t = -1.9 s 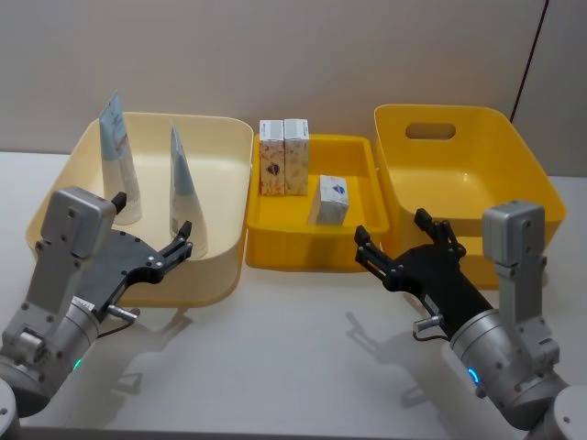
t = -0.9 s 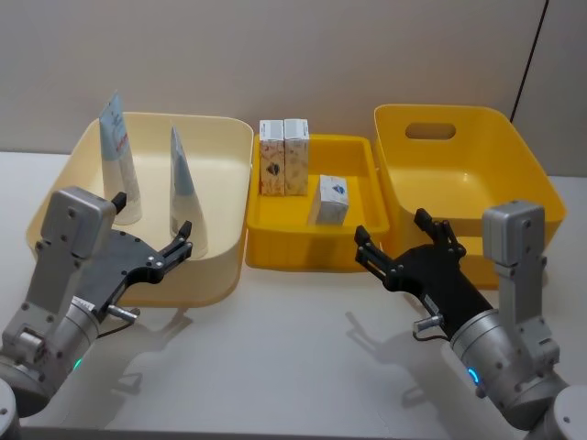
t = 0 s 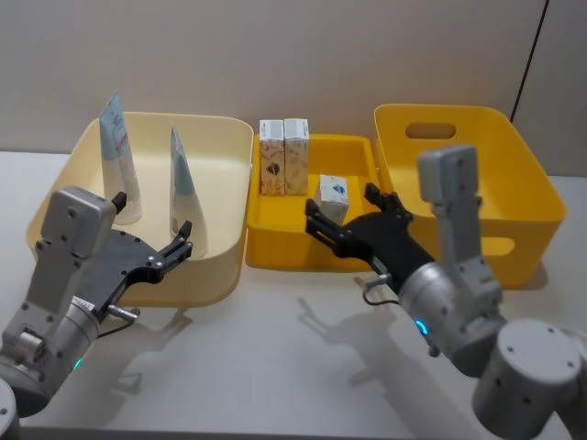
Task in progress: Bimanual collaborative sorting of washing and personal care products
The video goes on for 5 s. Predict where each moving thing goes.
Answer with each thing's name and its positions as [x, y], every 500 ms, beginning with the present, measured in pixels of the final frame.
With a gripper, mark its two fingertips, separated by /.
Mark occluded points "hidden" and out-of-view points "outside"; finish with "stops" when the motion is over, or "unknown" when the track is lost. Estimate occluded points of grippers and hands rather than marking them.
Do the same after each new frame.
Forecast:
small patterned carton: [328, 203] [328, 203] [328, 203] [328, 203] [328, 203] [328, 203] [328, 203] [328, 203] [325, 203] [325, 191] [328, 167]
robot's right gripper: [310, 206]/[368, 188] [277, 201]/[335, 182] [297, 183]/[358, 168] [316, 187]/[377, 178] [306, 202]/[365, 195] [301, 200]/[360, 193] [299, 207]/[357, 200] [301, 210]/[351, 203] [312, 210]/[338, 206] [312, 209]/[338, 205] [314, 167]/[340, 163]

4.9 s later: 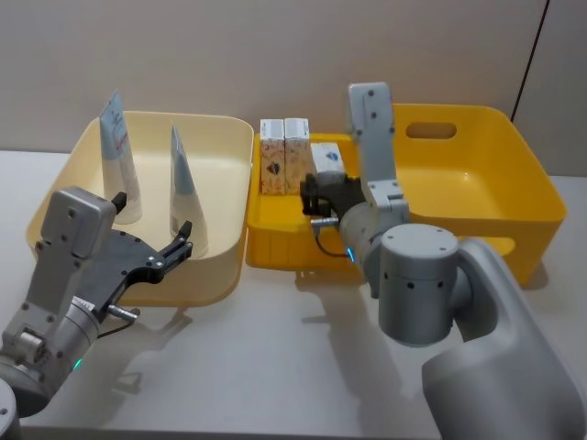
small patterned carton: [326, 180] [338, 117] [410, 57] [469, 51] [475, 91] [470, 148] [466, 205] stops
robot's left gripper: [123, 195]/[185, 224] [123, 195]/[185, 224] [123, 195]/[185, 224] [123, 195]/[185, 224] [123, 195]/[185, 224] [123, 195]/[185, 224] [128, 188]/[189, 219] [145, 179]/[201, 211] [143, 168]/[197, 199] [143, 163]/[195, 192] [150, 171]/[201, 198]
robot's right gripper: [313, 181]/[339, 177] [325, 113]/[353, 110] [389, 39]/[420, 36] [464, 35]/[495, 31] [450, 81]/[485, 76] [405, 129]/[461, 122] [393, 144]/[449, 137] [389, 149]/[445, 142] stops

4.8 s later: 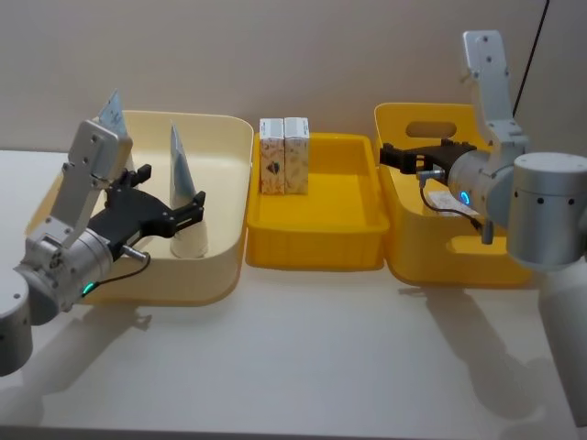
robot's left gripper: [148, 167]/[200, 195] [152, 175]/[202, 202] [162, 177]/[211, 204] [170, 178]/[212, 202] [178, 181]/[207, 198] [181, 183]/[205, 197] stops

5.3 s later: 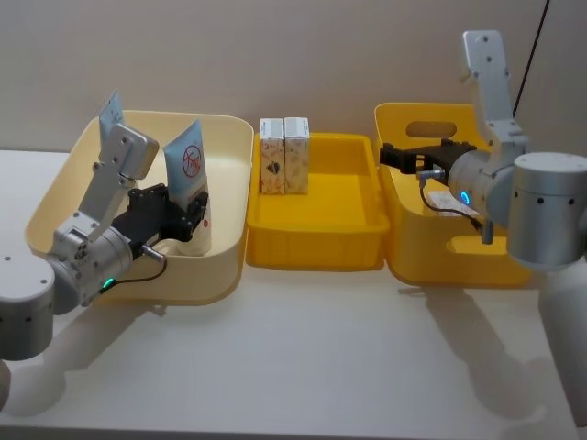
blue and white tube: [189, 189] [169, 177] [136, 160] [131, 166] [159, 138] [184, 116] [193, 115] [203, 114] [210, 119] [209, 133] [226, 107]
blue and white tube: [119, 163] [110, 159] [95, 153] [98, 159] [108, 146] [122, 137] [152, 139] [181, 141] [206, 143] [205, 147] [197, 160]
cream plastic bin: [147, 208] [138, 204] [120, 200] [117, 206] [128, 195] [137, 185] [141, 186] [144, 186] [146, 188] [145, 199] [147, 211]
robot's left gripper: [184, 185]/[201, 195] [163, 170]/[178, 180] [132, 154]/[147, 165] [129, 157]/[144, 169] [158, 147]/[172, 160] [185, 98]/[198, 115] [207, 67]/[219, 85] [212, 74]/[224, 91] [209, 114]/[221, 130] [206, 130]/[218, 145] [228, 101]/[240, 119]

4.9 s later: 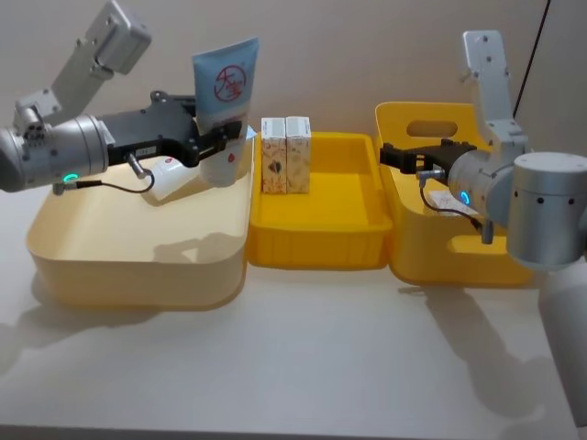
blue and white tube: [224, 112] [234, 88] [246, 79] [256, 75] stops
robot's left gripper: [224, 107]/[236, 124] [235, 81]/[247, 100] [253, 70]/[263, 88] [261, 69]/[271, 87] stops
robot's right gripper: [388, 151]/[444, 144] [388, 151]/[444, 144] [382, 122]/[439, 113] [368, 79]/[425, 66] [347, 81]/[401, 66] [288, 104]/[337, 86] [263, 111]/[311, 84] [269, 137]/[315, 100] [264, 157]/[312, 121] [261, 157]/[311, 124] [255, 143]/[306, 111]

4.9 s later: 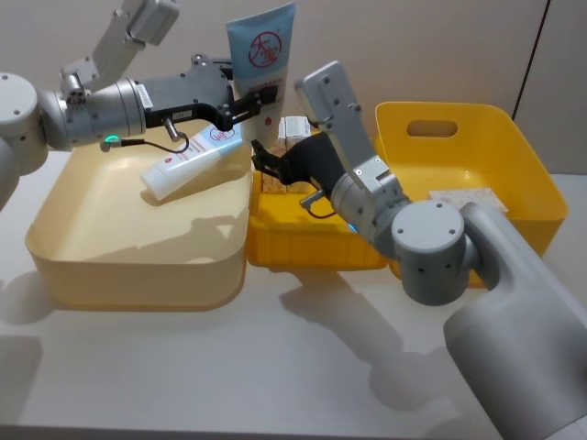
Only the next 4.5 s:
blue and white tube: [260, 75] [260, 75] [261, 73] [263, 73] [265, 76] [265, 77] [264, 80] [265, 83] [293, 77] [363, 61]
robot's left gripper: [264, 70]/[273, 88] [264, 70]/[273, 88] [267, 68]/[276, 86] [268, 66]/[277, 84] [270, 65]/[278, 83] [270, 65]/[279, 82] [270, 65]/[279, 82] [267, 54]/[286, 93] [263, 49]/[287, 99] [263, 49]/[287, 99]
robot's right gripper: [258, 146]/[309, 114] [240, 135]/[291, 103] [232, 130]/[283, 98] [238, 123]/[272, 101] [237, 122]/[271, 100] [237, 122]/[271, 100] [237, 122]/[271, 100] [237, 122]/[271, 100] [251, 114]/[286, 93] [326, 89]/[363, 73]

